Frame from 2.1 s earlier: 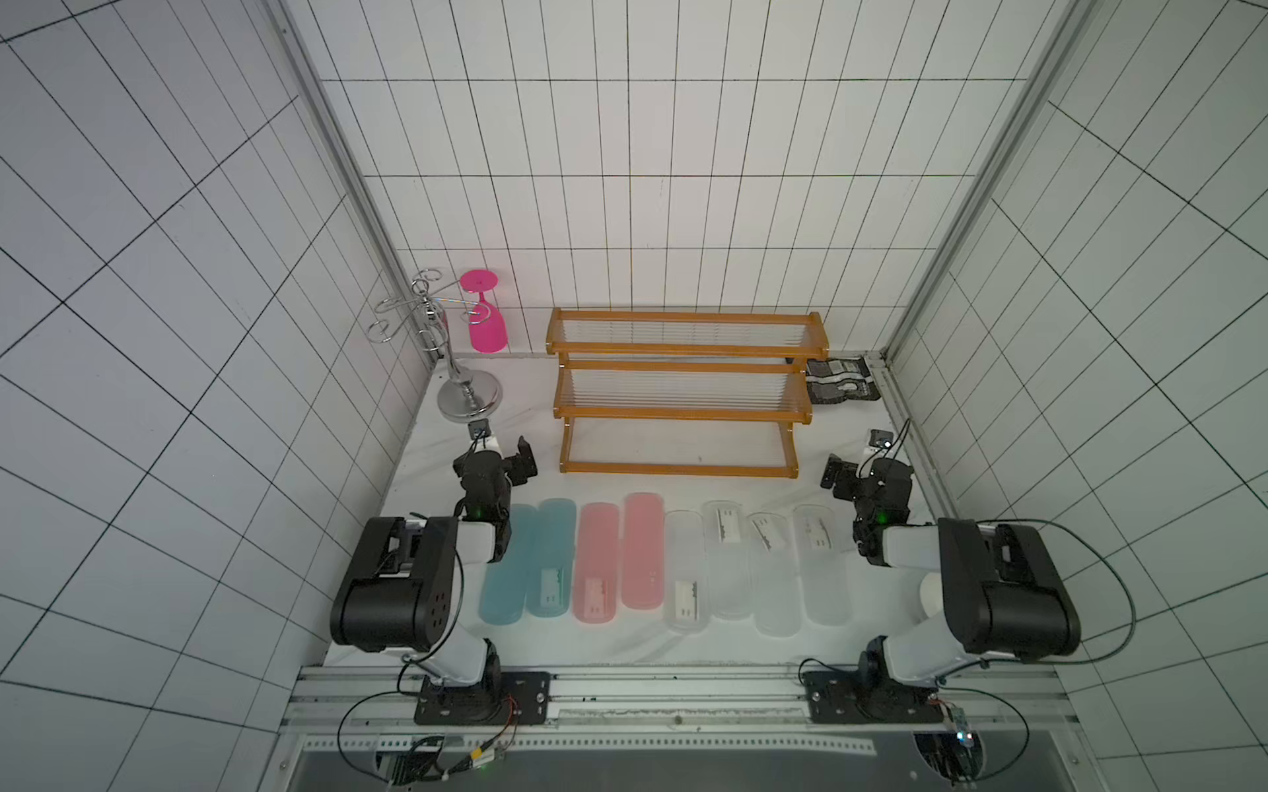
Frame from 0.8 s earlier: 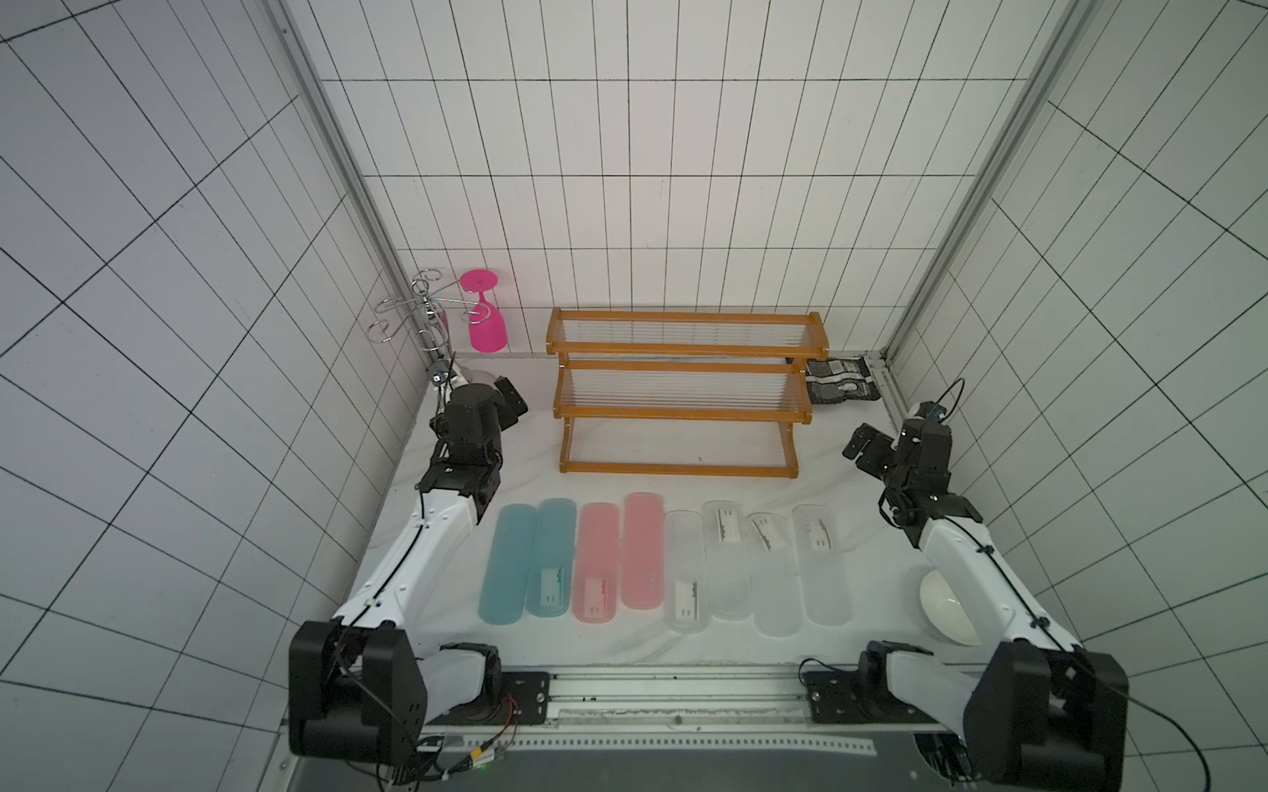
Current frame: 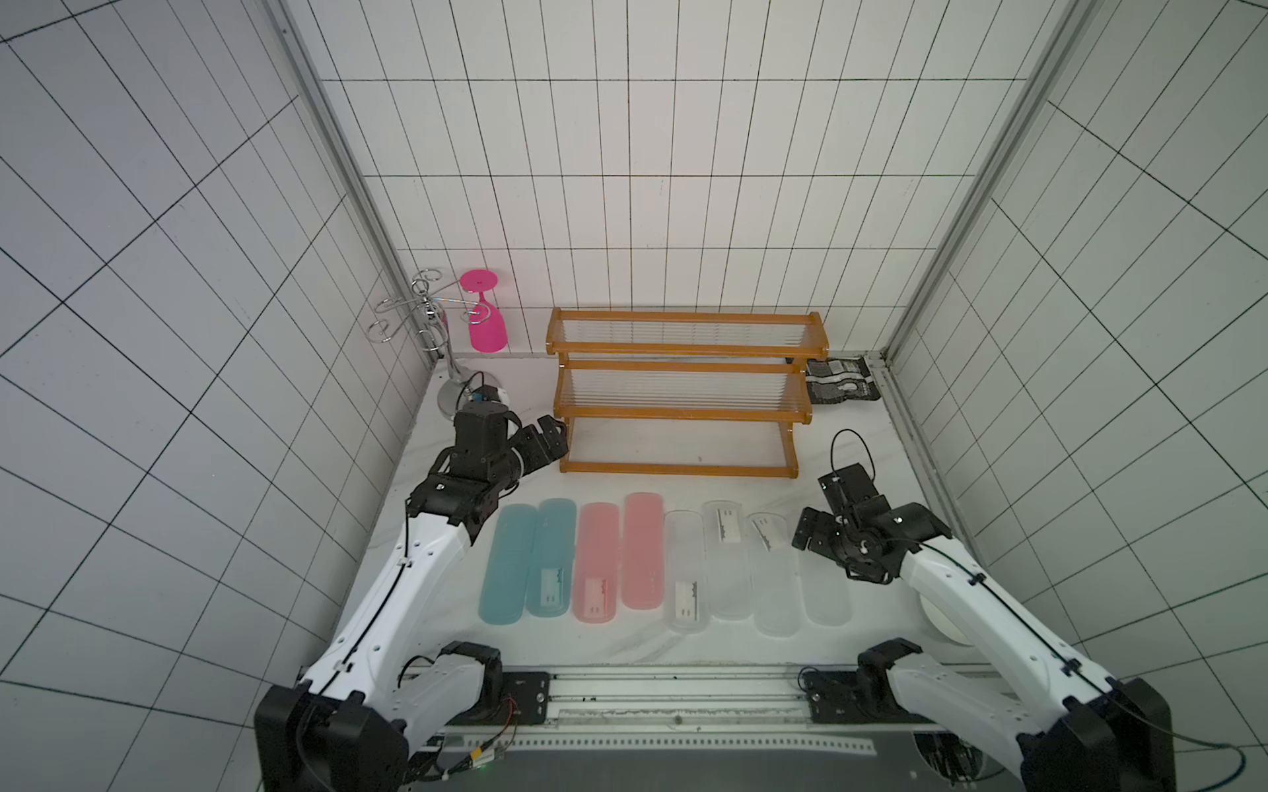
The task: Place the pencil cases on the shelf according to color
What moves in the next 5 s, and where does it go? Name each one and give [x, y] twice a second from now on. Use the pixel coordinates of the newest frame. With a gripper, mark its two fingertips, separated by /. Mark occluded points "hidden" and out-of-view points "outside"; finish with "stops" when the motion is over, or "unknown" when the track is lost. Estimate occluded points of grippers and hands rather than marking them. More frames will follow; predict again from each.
clear pencil case: [822, 564] [822, 564] [822, 563] [821, 555] [816, 544] [816, 544] [816, 544] [817, 543] [814, 531] [791, 503] [768, 466]
robot's left gripper: [522, 448]/[564, 427] [522, 451]/[565, 431] [527, 454]/[569, 435] [534, 455]/[575, 436] [534, 455]/[576, 435] [534, 454]/[576, 436] [535, 454]/[577, 435] [539, 454]/[580, 435] [540, 446]/[581, 428] [558, 438]/[600, 421] [554, 431]/[597, 415]
robot's right gripper: [799, 535]/[852, 558] [800, 559]/[853, 581] [800, 560]/[850, 585] [800, 544]/[842, 564] [802, 536]/[852, 558] [796, 553]/[846, 574] [796, 559]/[845, 580] [796, 563]/[838, 580] [796, 550]/[840, 561] [773, 539]/[816, 540] [754, 520]/[798, 512]

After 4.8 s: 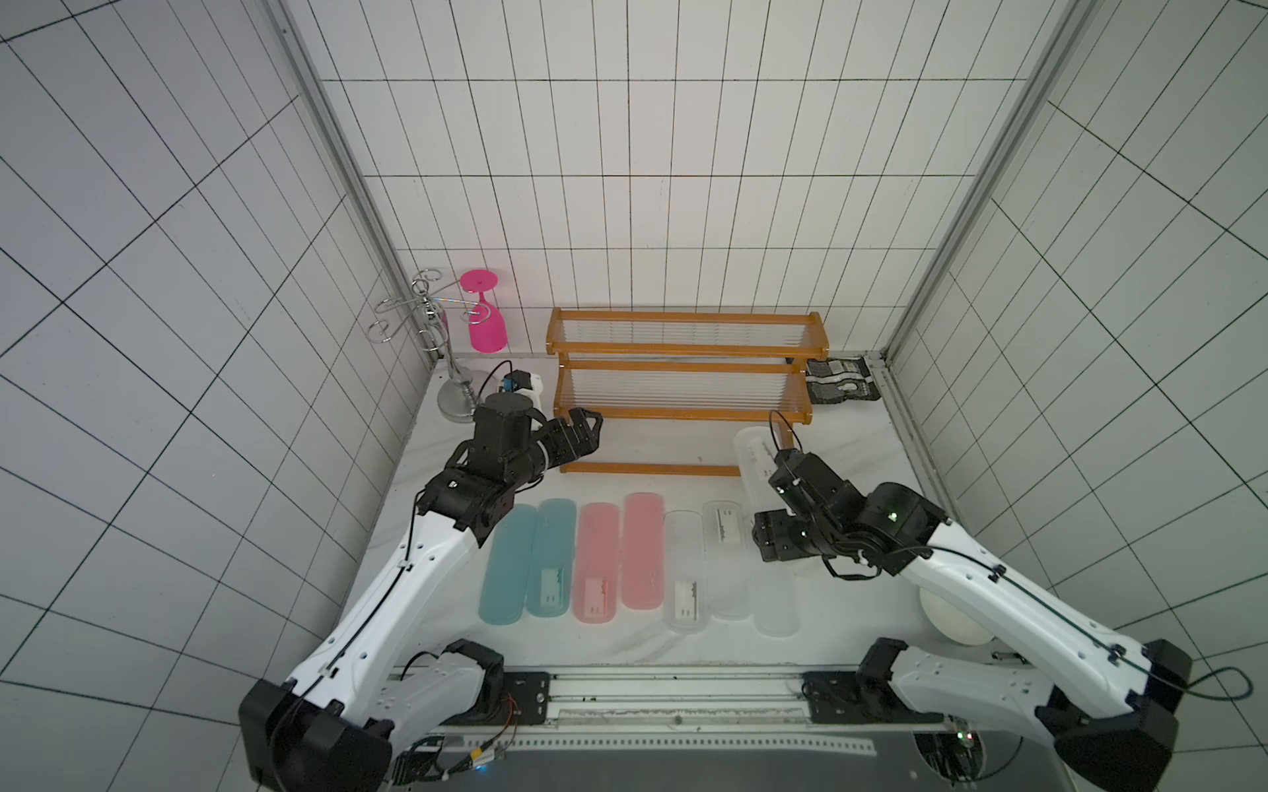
clear pencil case: [767, 491] [770, 427] [784, 352] [791, 316] [794, 309] [795, 309] [789, 324] stops
robot's left gripper: [558, 434]/[600, 417] [549, 406]/[594, 391] [547, 381]/[592, 366] [551, 394]/[595, 382] [554, 398]/[597, 386] [557, 399]/[600, 388] [558, 399]/[600, 388] [554, 398]/[597, 387] [549, 401]/[592, 386] [563, 421]/[606, 408] [546, 458]/[591, 443]
robot's right gripper: [756, 535]/[799, 528] [755, 479]/[800, 469] [774, 378]/[822, 375] [777, 347]/[820, 348] [776, 342]/[818, 343] [777, 340]/[821, 341] [772, 340]/[818, 342] [771, 329]/[823, 334] [808, 328]/[866, 336] [827, 427]/[884, 440] [785, 529]/[837, 540]

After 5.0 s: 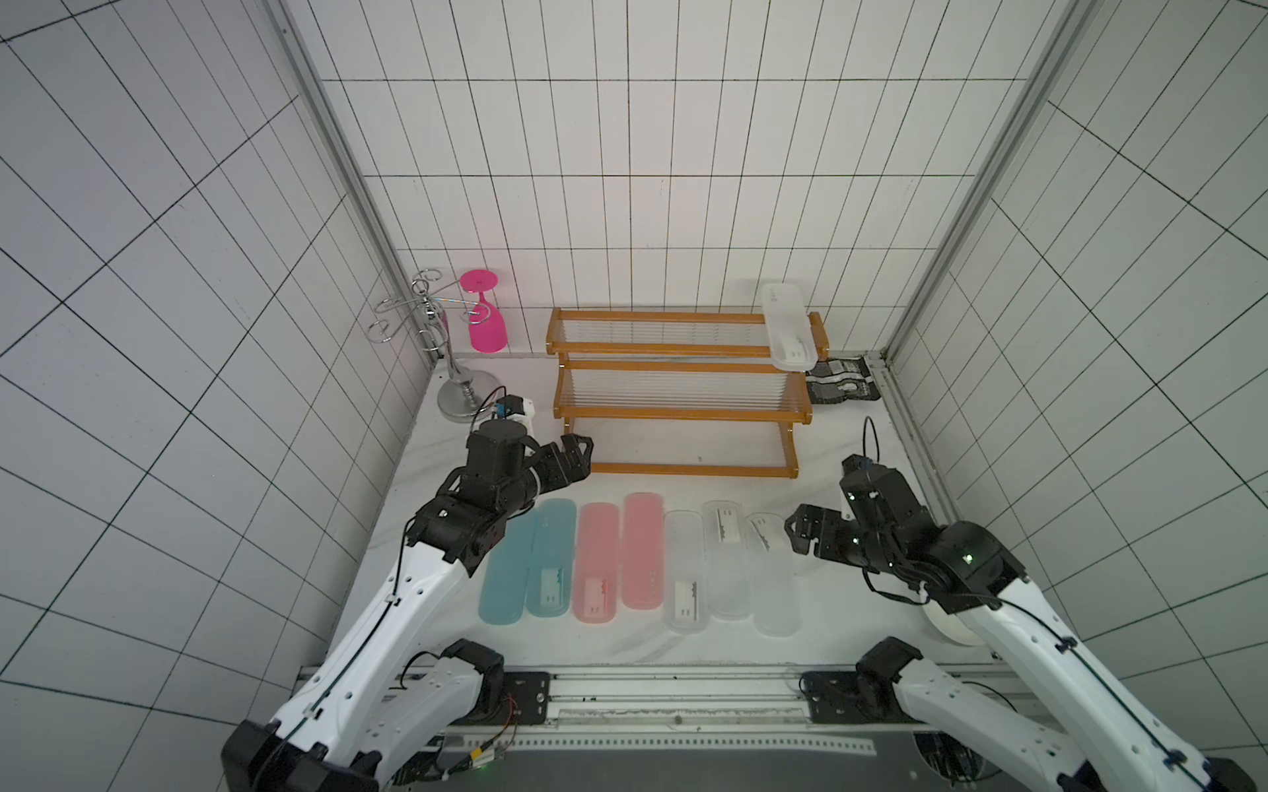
robot's right gripper: [786, 524]/[837, 535] [757, 571]/[807, 579] [749, 585]/[801, 592] [764, 586]/[817, 597] [753, 586]/[806, 596] [774, 577]/[827, 593] [754, 589]/[808, 598] [761, 599]/[816, 611] [757, 612]/[812, 621] [760, 608]/[803, 616] [777, 599]/[821, 606]

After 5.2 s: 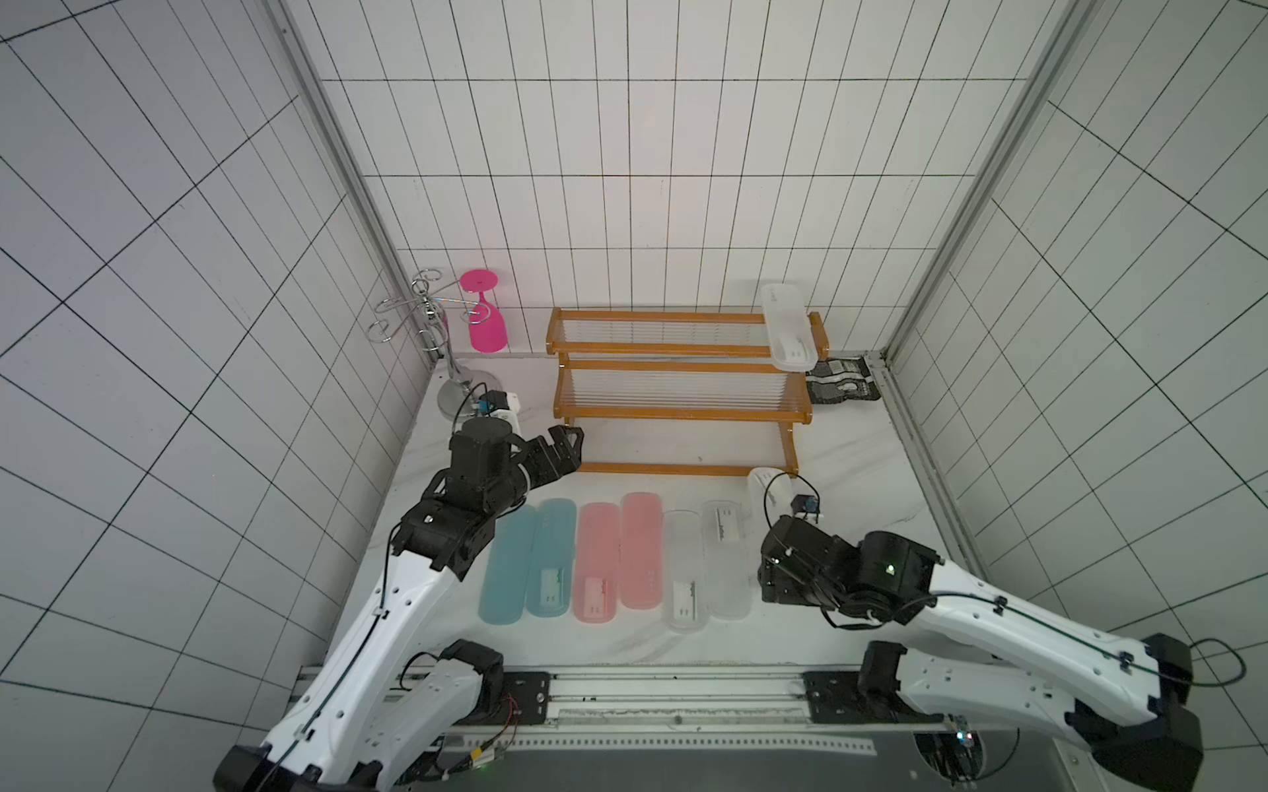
clear pencil case: [777, 533] [741, 455] [745, 377] [753, 329] [745, 305] [745, 311] [736, 325] stops
robot's left gripper: [538, 451]/[581, 433] [540, 436]/[583, 418] [543, 417]/[587, 401] [550, 417]/[593, 404] [553, 418]/[595, 406] [550, 420]/[592, 408] [550, 423]/[592, 410] [544, 426]/[587, 412] [557, 457]/[604, 448] [551, 479]/[598, 467] [523, 496]/[571, 481]
robot's right gripper: [761, 577]/[806, 579] [730, 507]/[776, 501] [734, 429]/[781, 423] [737, 378]/[784, 377] [723, 342]/[765, 345] [724, 348]/[767, 352] [720, 346]/[769, 353] [736, 320]/[790, 327] [723, 479]/[774, 471] [730, 567]/[781, 559] [707, 581]/[757, 572]

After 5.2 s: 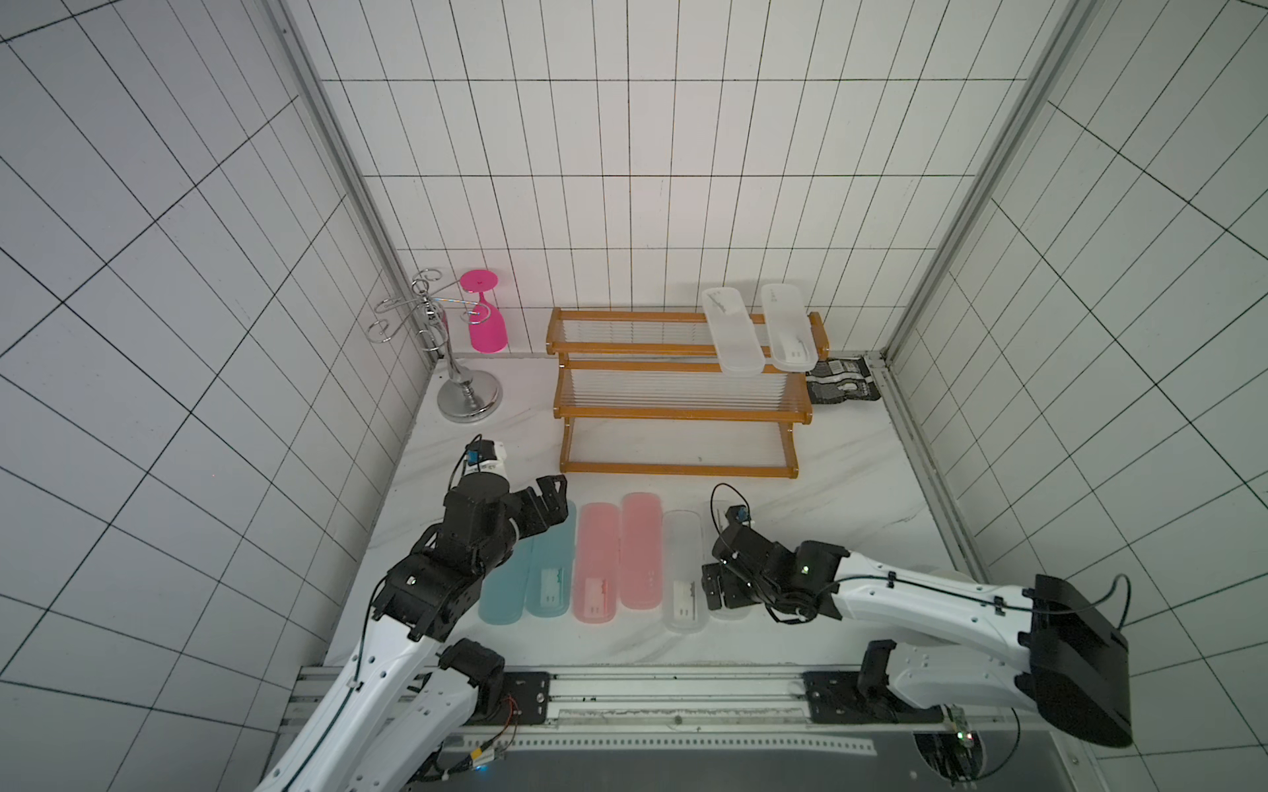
clear pencil case: [727, 558] [728, 558] [733, 558] [733, 558] [733, 558] [733, 558] [733, 558] [736, 558] [744, 553] [704, 495] [687, 382]
robot's left gripper: [516, 496]/[564, 479] [520, 497]/[566, 480] [525, 492]/[569, 477] [526, 488]/[570, 475] [517, 488]/[563, 474] [519, 488]/[564, 474] [521, 488]/[565, 474] [522, 489]/[567, 475] [518, 487]/[563, 473] [523, 425]/[569, 413] [529, 426]/[574, 416]
robot's right gripper: [703, 585]/[752, 576] [711, 591]/[761, 587] [738, 590]/[791, 590] [734, 576]/[786, 580] [725, 583]/[778, 586] [716, 594]/[768, 594] [716, 600]/[768, 598] [717, 597]/[763, 595] [737, 594]/[780, 592] [699, 545]/[743, 535] [675, 431]/[719, 424]

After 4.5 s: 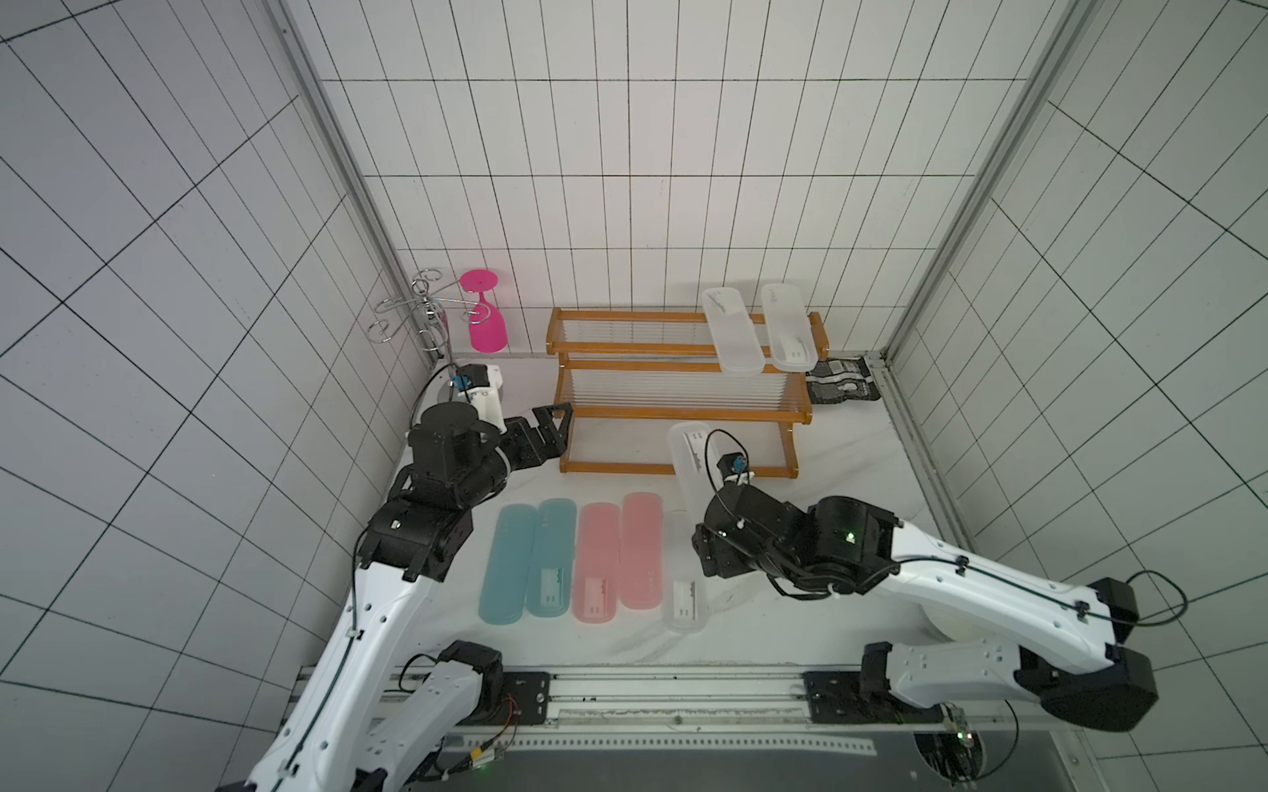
clear pencil case: [701, 491] [685, 374] [668, 315] [680, 329] stops
robot's left gripper: [524, 420]/[570, 408] [530, 429]/[574, 419] [538, 431]/[580, 422] [547, 431]/[586, 422] [545, 431]/[584, 422] [539, 438]/[580, 426] [543, 449]/[585, 432] [563, 472]/[608, 458] [531, 477]/[577, 461] [526, 485]/[572, 469] [533, 488]/[578, 474]
robot's right gripper: [696, 540]/[740, 529] [674, 423]/[718, 416] [656, 353]/[697, 350] [670, 349]/[714, 350] [663, 340]/[711, 343] [727, 347]/[782, 354] [765, 465]/[819, 466] [745, 526]/[795, 527] [699, 570]/[749, 570] [667, 578]/[716, 575] [683, 584]/[734, 582]

